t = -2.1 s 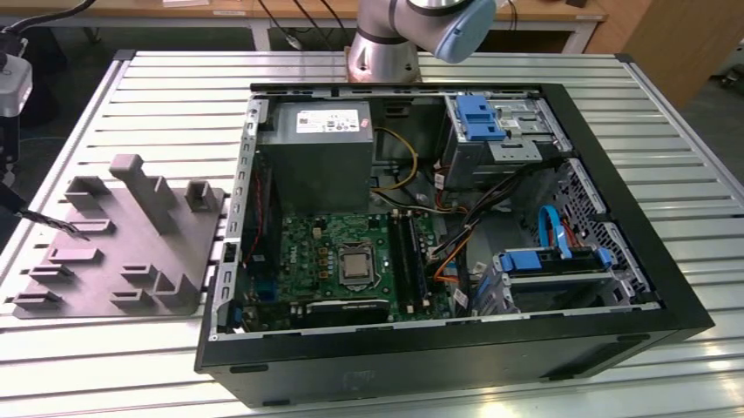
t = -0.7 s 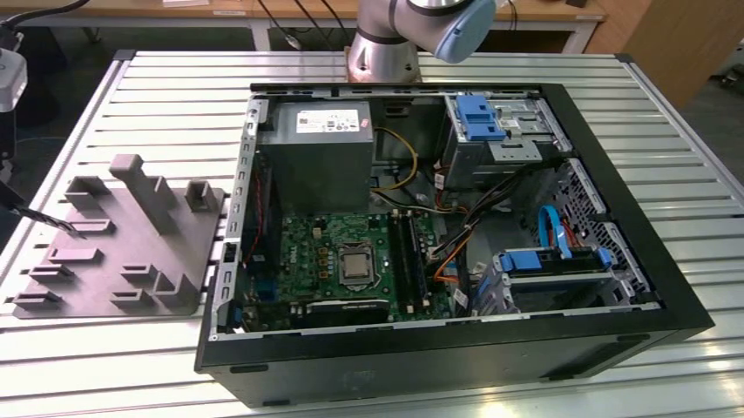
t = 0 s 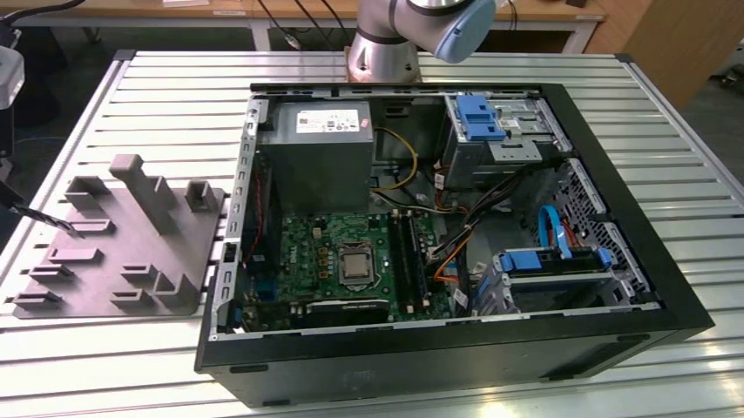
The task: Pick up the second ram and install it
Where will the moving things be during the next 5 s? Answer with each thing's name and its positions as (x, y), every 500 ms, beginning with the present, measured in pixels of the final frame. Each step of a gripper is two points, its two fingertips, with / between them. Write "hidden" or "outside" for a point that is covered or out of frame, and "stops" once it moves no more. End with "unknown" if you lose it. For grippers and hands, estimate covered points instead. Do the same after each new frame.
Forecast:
blue RAM stick: (21, 210) (19, 209) (18, 209) (17, 208) (16, 207) (15, 206) (14, 206) (13, 205) (11, 204) (9, 201) (7, 198)
gripper: (20, 216)/(18, 217) (18, 215)/(17, 216) (17, 214)/(16, 215) (16, 213)/(15, 214) (15, 212)/(13, 213) (13, 211)/(12, 212) (12, 210)/(11, 211) (11, 209)/(9, 210) stops

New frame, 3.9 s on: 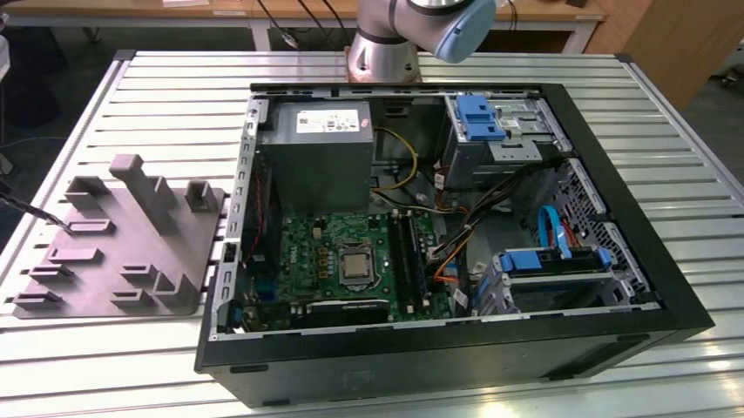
blue RAM stick: (12, 204) (9, 201) (7, 199) (5, 196) (3, 193) (2, 191) stops
gripper: (10, 208)/(8, 209) (8, 206)/(7, 208) (7, 205)/(6, 206) outside outside outside outside outside stops

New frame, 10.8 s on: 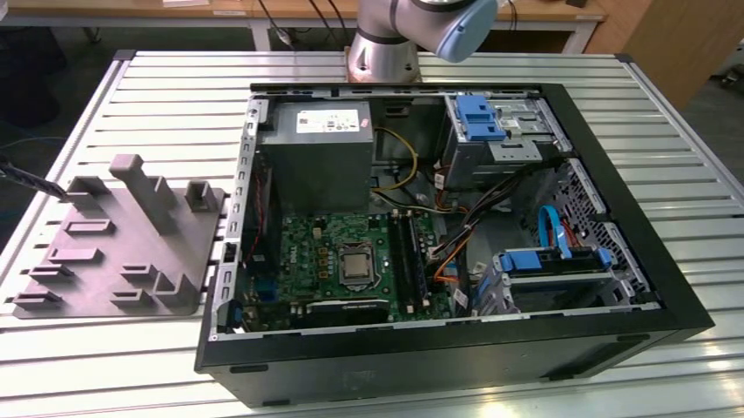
blue RAM stick: (15, 179) (23, 179) (30, 179) (37, 179) (45, 179) (53, 179) (62, 179) (69, 178) (77, 177) (86, 176) (97, 175)
gripper: (4, 179)/(3, 181) (12, 179)/(10, 180) (19, 179)/(18, 180) (26, 178)/(25, 180) (35, 178)/(33, 179) (43, 178)/(42, 179) (50, 177)/(49, 178) (57, 177)/(56, 178) (66, 176)/(64, 178) (75, 176)/(74, 177) (85, 176)/(83, 177)

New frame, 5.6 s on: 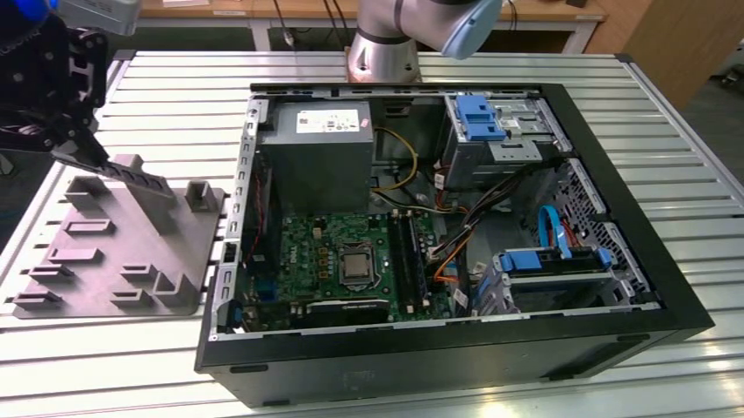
blue RAM stick: (113, 174) (128, 173) (143, 173) (159, 171) (174, 170) (190, 169) (206, 168) (223, 168) (241, 168) (258, 167) (273, 167)
gripper: (100, 175)/(99, 176) (113, 174)/(112, 175) (128, 173)/(127, 175) (144, 173)/(143, 174) (160, 172)/(159, 173) (178, 171)/(177, 172) (196, 170)/(195, 171) (213, 169)/(213, 171) (231, 169)/(231, 170) (249, 168)/(248, 169) (265, 167)/(264, 168)

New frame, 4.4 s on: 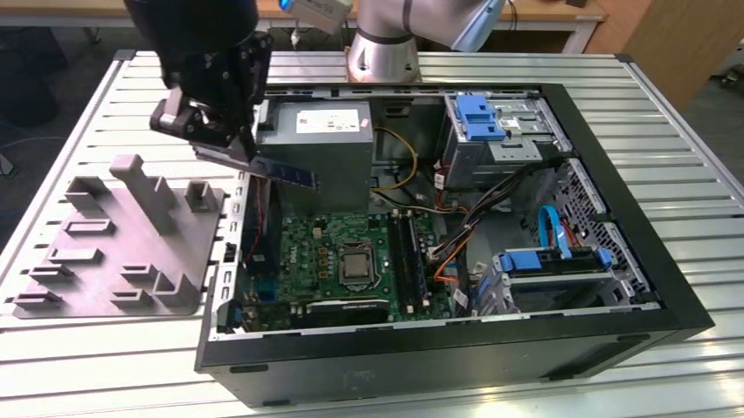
blue RAM stick: (255, 167) (270, 167) (286, 166) (301, 166) (315, 164) (329, 162) (342, 161) (355, 160) (358, 161) stops
gripper: (246, 168)/(245, 169) (262, 167)/(261, 168) (277, 166)/(277, 167) (292, 166)/(291, 167) (305, 165)/(305, 166) (320, 164)/(319, 165) (335, 164)/(335, 165) (349, 163)/(349, 164) (352, 163)/(352, 164) stops

